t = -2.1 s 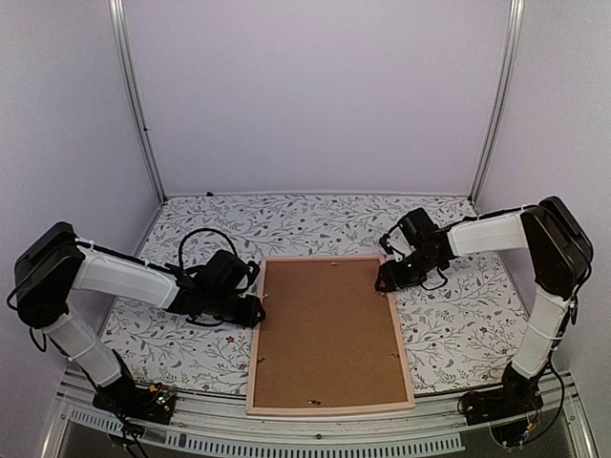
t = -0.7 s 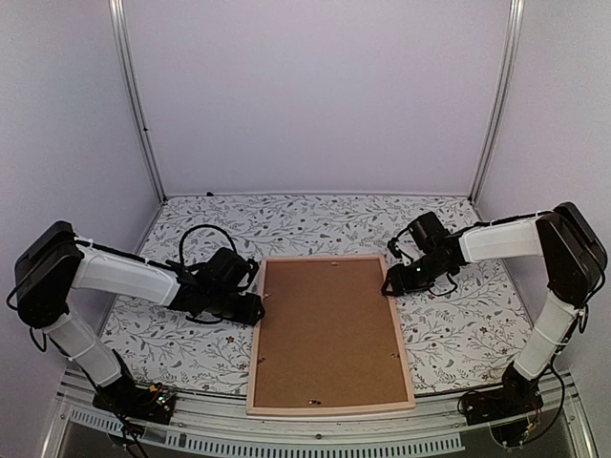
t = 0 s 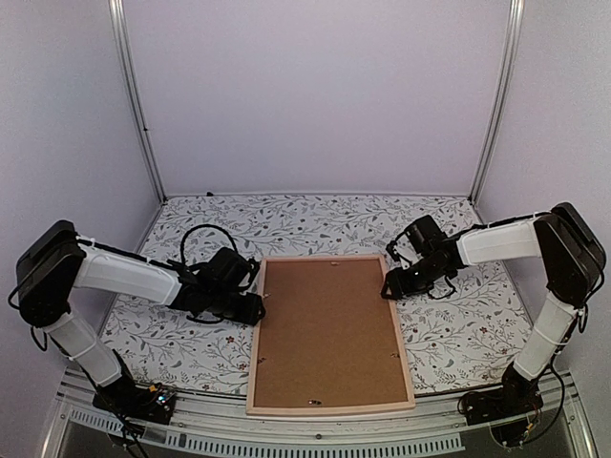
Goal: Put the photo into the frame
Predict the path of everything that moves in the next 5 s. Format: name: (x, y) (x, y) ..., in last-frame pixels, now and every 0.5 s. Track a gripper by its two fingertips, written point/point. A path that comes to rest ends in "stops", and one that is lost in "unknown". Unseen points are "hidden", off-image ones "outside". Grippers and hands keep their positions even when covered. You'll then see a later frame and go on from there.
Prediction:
pink picture frame: (327, 330) (327, 330) (327, 330) (327, 330) (327, 330) (327, 330) (334, 325) (333, 320) (329, 314) (327, 311) (319, 301)
robot's left gripper: (249, 311)/(264, 314) (250, 310)/(265, 313) (250, 310)/(264, 313) (250, 310)/(264, 313) (246, 305)/(269, 310) (242, 284)/(272, 289) (237, 272)/(265, 276) (244, 265)/(270, 272) (248, 260)/(270, 270) (251, 257)/(264, 262) (239, 271)/(245, 272)
robot's right gripper: (383, 295)/(399, 292) (382, 296)/(395, 293) (383, 294)/(393, 292) (382, 294)/(394, 291) (386, 301)/(403, 298) (388, 314)/(404, 312) (388, 298)/(393, 297) (368, 271)/(372, 269) (357, 267)/(370, 257) (389, 270)/(409, 265) (413, 291)/(437, 290)

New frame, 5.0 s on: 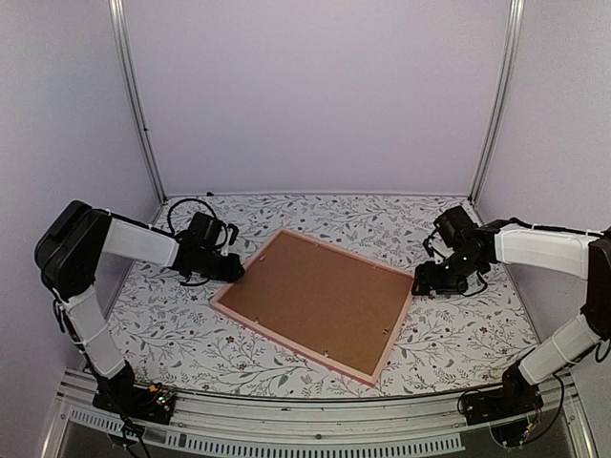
pink picture frame: (319, 301) (331, 314) stops
robot's left gripper: (237, 273)/(243, 273) (238, 323)/(245, 323) (224, 305)/(249, 307) (230, 303)/(256, 307) (229, 303)/(255, 308) (229, 303)/(254, 308) (228, 304)/(254, 309) (227, 282)/(254, 286) (235, 288)/(260, 292) (236, 297)/(256, 299) (239, 299)/(253, 301)
robot's right gripper: (413, 292)/(437, 292) (405, 295)/(429, 297) (410, 306)/(434, 307) (409, 318)/(430, 318) (411, 317)/(424, 317) (412, 318)/(422, 318) (414, 317)/(422, 318) (405, 306)/(424, 308) stops

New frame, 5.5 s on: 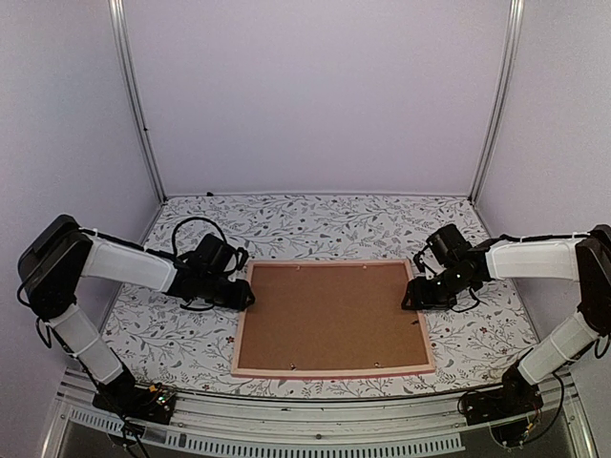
pink picture frame: (331, 316) (331, 316) (331, 316) (330, 315) (327, 314) (327, 314) (327, 314) (327, 314) (326, 314) (319, 305) (317, 302)
robot's left gripper: (243, 299)/(252, 300) (238, 301)/(255, 302) (234, 302)/(249, 302) (236, 299)/(248, 300) (235, 295)/(245, 296) (234, 295)/(252, 296) (235, 295)/(248, 297) (238, 294)/(248, 296) (230, 283)/(256, 288) (270, 298)/(292, 319) (319, 326)/(332, 353)
robot's right gripper: (402, 306)/(422, 307) (402, 306)/(422, 306) (402, 306)/(422, 306) (402, 306)/(421, 306) (401, 307)/(421, 308) (401, 309)/(421, 309) (401, 309)/(421, 309) (401, 309)/(421, 309) (403, 309)/(420, 309) (397, 290)/(405, 290) (393, 274)/(412, 273)

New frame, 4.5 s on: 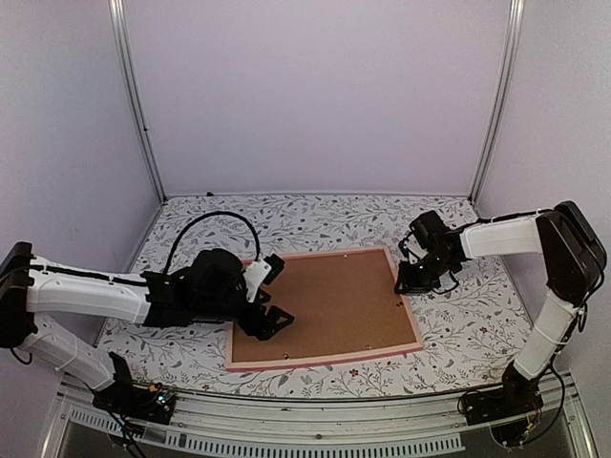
pink picture frame: (319, 305) (317, 302) (316, 302) (314, 302) (312, 302) (309, 300) (306, 298) (304, 294) (303, 290) stops
robot's left gripper: (270, 298)/(292, 319) (319, 326)/(332, 353) (330, 341)/(336, 359) (336, 351)/(337, 355) (333, 344)/(334, 347) (329, 345)/(330, 349) (328, 344)/(330, 348) (322, 324)/(336, 353) (317, 312)/(332, 349) (314, 318)/(320, 336) (310, 312)/(313, 323)
robot's right gripper: (397, 290)/(405, 290) (393, 274)/(412, 273) (407, 292)/(426, 291) (407, 301)/(430, 302) (399, 300)/(421, 305) (395, 310)/(411, 320) (396, 309)/(402, 314) (395, 302)/(399, 306) (396, 292)/(400, 296) (396, 290)/(401, 294) (395, 272)/(410, 282)

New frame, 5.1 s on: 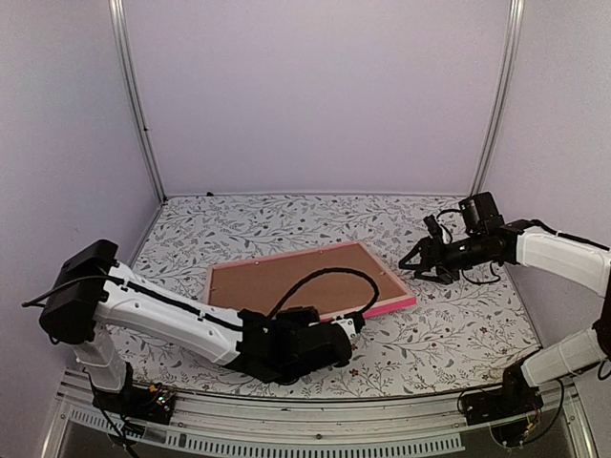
pink picture frame: (298, 289) (301, 254) (312, 196) (309, 217) (312, 248) (314, 276) (311, 290) (309, 301) stops
robot's left gripper: (310, 308)/(313, 319) (324, 243)/(328, 254) (313, 160)/(321, 165) (274, 175)/(278, 172) (272, 220)/(275, 216) (273, 245)/(277, 238) (258, 268)/(274, 255) (243, 297)/(264, 288) (195, 250)/(229, 247) (167, 220)/(205, 218) (146, 206)/(185, 209)
robot's right gripper: (401, 265)/(416, 275) (429, 233)/(445, 243) (432, 233)/(448, 242) (434, 231)/(451, 240) (431, 239)/(447, 248) (425, 251)/(440, 260) (424, 256)/(439, 265) (421, 263)/(438, 271) (414, 262)/(437, 266) (392, 251)/(423, 248) (417, 229)/(452, 223)

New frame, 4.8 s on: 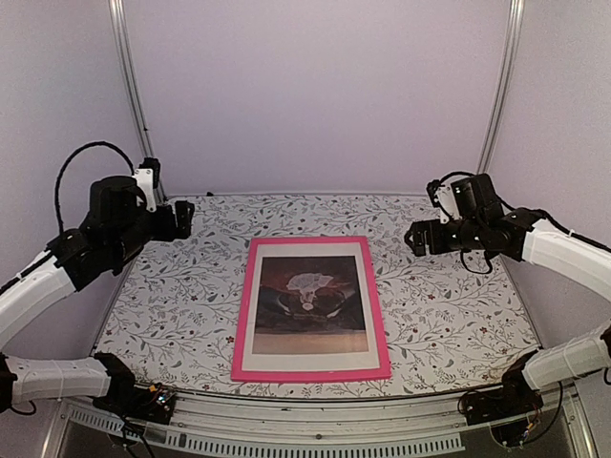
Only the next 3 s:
robot's left gripper: (154, 207)/(193, 208) (143, 205)/(182, 210) (140, 211)/(179, 217) stops
robot's right gripper: (406, 239)/(440, 234) (429, 220)/(464, 215) (433, 225)/(468, 220) stops

